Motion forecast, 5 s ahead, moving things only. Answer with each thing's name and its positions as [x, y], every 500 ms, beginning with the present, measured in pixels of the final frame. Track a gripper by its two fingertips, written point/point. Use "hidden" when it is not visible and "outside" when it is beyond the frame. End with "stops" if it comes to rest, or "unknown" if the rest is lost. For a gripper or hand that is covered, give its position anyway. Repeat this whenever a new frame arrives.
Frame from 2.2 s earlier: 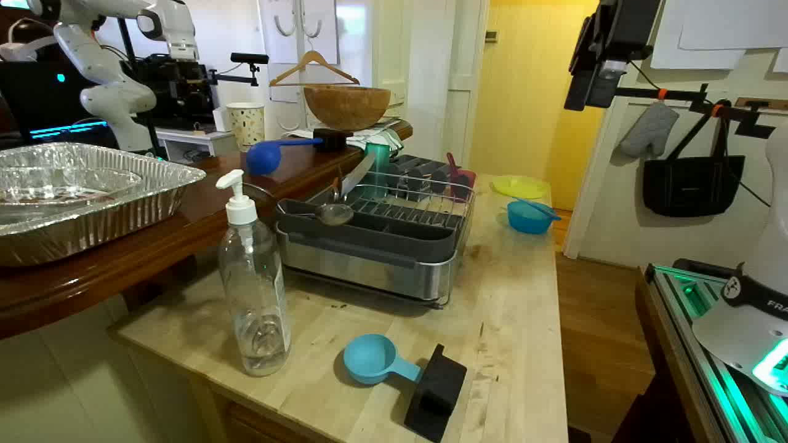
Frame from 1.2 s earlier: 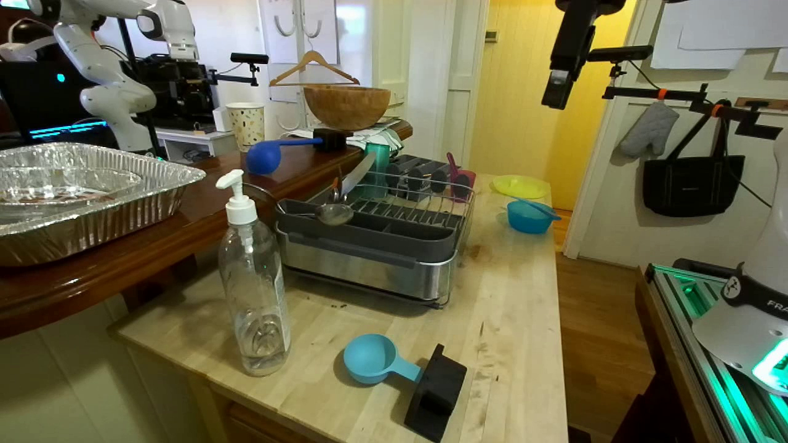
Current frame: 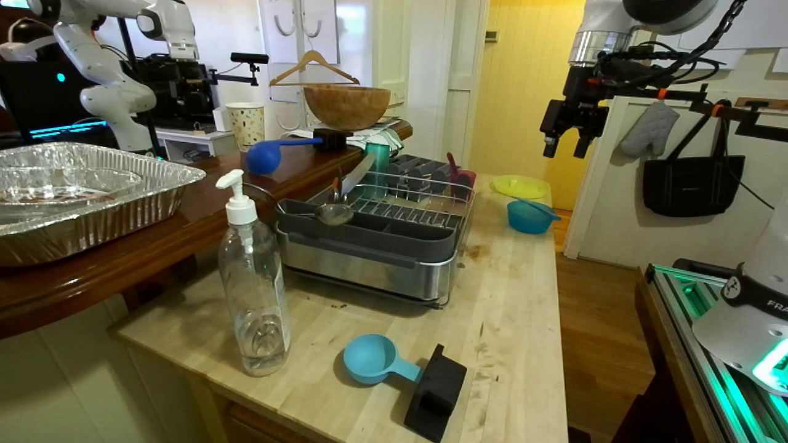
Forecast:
blue plastic knife: [537, 208] [537, 208] [537, 208] [537, 208] [537, 208] [537, 208] [535, 206] [533, 203] [530, 197] [526, 175] [529, 154]
blue bowl: [529, 218] [529, 218] [529, 218] [529, 218] [529, 218] [529, 218] [525, 213] [519, 210] stops
gripper: [577, 158]/[550, 158] [578, 159]/[549, 159] [576, 174]/[549, 173] [562, 187]/[538, 188] [556, 200]/[531, 201] [554, 207]/[529, 208] [545, 214]/[535, 214] [540, 215]/[537, 215] [534, 208]/[532, 208] [532, 187]/[530, 187] [536, 164]/[534, 163]

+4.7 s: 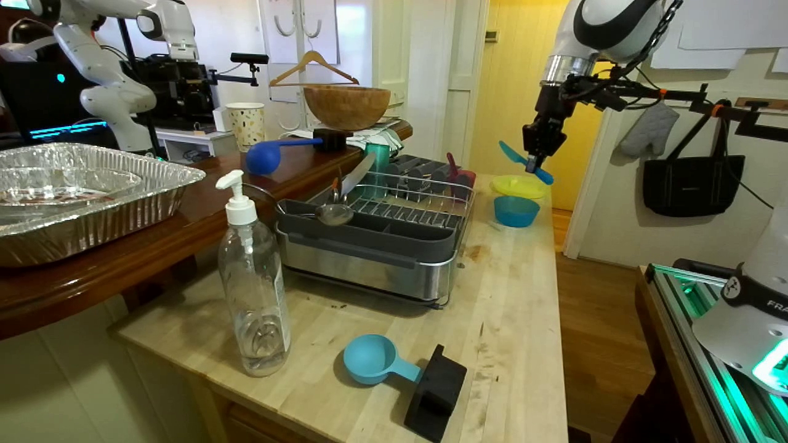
blue plastic knife: [526, 162] [532, 146] [526, 141] [512, 146] [501, 153] [499, 153] [498, 155] [488, 151] [475, 145] [459, 154] [449, 173]
gripper: [533, 174]/[531, 174] [542, 158]/[540, 157] [546, 150]/[546, 150] [527, 154]/[528, 155] [516, 158]/[519, 159] [515, 157]/[518, 158] [511, 154]/[515, 156] [503, 149]/[508, 151] [479, 135]/[484, 137] [460, 134]/[466, 137] [453, 144]/[458, 147]

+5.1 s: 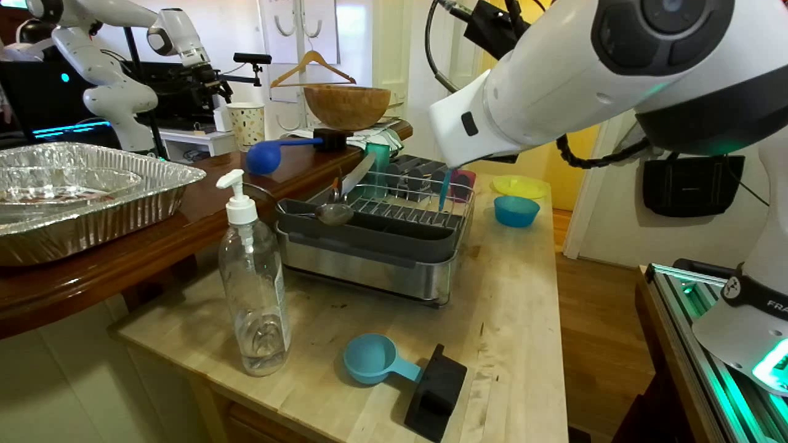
blue plastic knife: [448, 176] [441, 188] [433, 203] [426, 217] [419, 221] [428, 231] [437, 240] stops
gripper: [452, 145]/[457, 147] [444, 151]/[449, 154] [435, 162]/[440, 164] [425, 171]/[430, 173] [412, 163]/[438, 172] [405, 146]/[455, 166] [438, 106]/[486, 133] [471, 92]/[509, 118] [501, 101]/[526, 120] [514, 105]/[534, 122] [511, 109]/[518, 126]

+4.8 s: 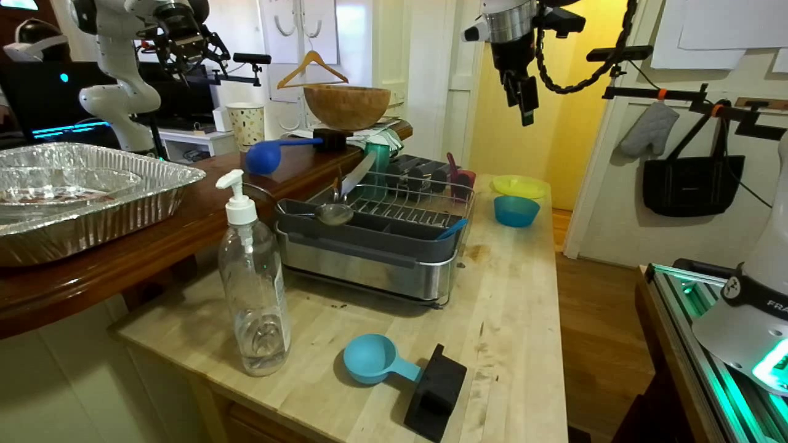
pink plastic spoon: [456, 175] [456, 175] [456, 175] [456, 175] [456, 175] [456, 175] [456, 175] [456, 175] [456, 175] [456, 167] [456, 156]
dotted paper cup: [246, 127] [246, 127] [246, 127] [246, 127] [246, 127] [243, 126] [230, 130] [207, 140] [185, 149] hidden hidden
gripper: [514, 105]/[527, 123] [503, 118]/[501, 132] [487, 128]/[473, 136] [479, 134]/[458, 139] [467, 142]/[445, 149] [464, 151]/[444, 160] [464, 153]/[444, 163] [456, 157]/[444, 164] [452, 159]/[447, 162] [450, 151]/[445, 154] [450, 139]/[445, 141]

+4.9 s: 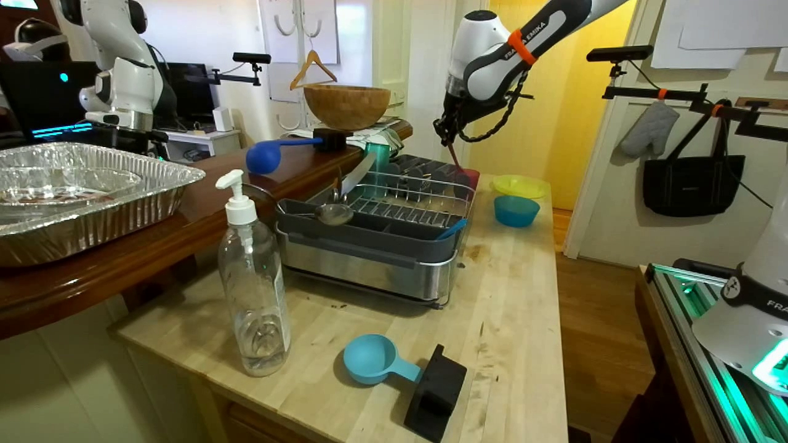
pink plastic spoon: [456, 160] [456, 147] [455, 134] [447, 127] [436, 128] [418, 136] [409, 153] [411, 166] [415, 177] [419, 188] [413, 204]
gripper: [450, 142]/[444, 144] [451, 129]/[445, 132] [451, 113]/[445, 116] [443, 103]/[437, 105] [427, 100]/[421, 102] [405, 106]/[402, 109] [390, 116]/[388, 119] [389, 127]/[391, 131] [390, 125]/[394, 128] [392, 146]/[397, 149] [383, 151]/[387, 154]

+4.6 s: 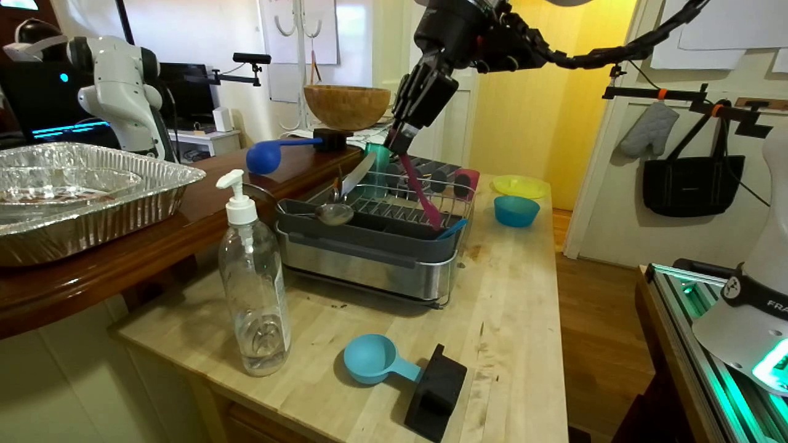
pink plastic spoon: [420, 191] [411, 208] [402, 224] [394, 240] stops
gripper: [392, 149]/[397, 152] [381, 152]/[385, 155] [377, 161]/[382, 166] [376, 150]/[388, 162] [395, 123]/[402, 135] [438, 97]/[433, 109] [478, 103]/[466, 112] [504, 118]/[484, 124] [507, 120]/[485, 126] [517, 131]/[489, 134] [527, 138]/[499, 137]

